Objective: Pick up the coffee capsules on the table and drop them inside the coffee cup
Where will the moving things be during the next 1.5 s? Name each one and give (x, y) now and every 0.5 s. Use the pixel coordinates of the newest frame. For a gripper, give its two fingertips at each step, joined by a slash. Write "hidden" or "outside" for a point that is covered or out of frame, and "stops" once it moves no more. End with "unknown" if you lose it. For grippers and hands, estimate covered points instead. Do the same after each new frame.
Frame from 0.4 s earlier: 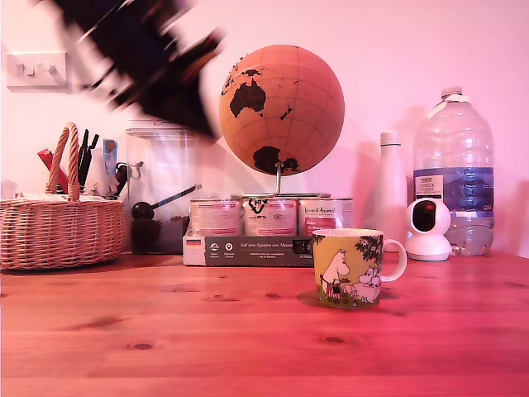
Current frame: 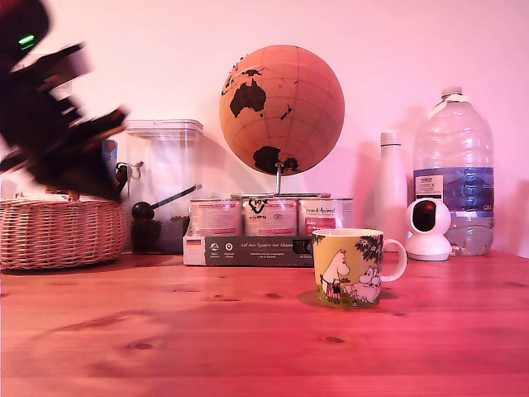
gripper: (130, 195)/(130, 195) (50, 214)/(50, 214) (6, 207)/(6, 207) outside

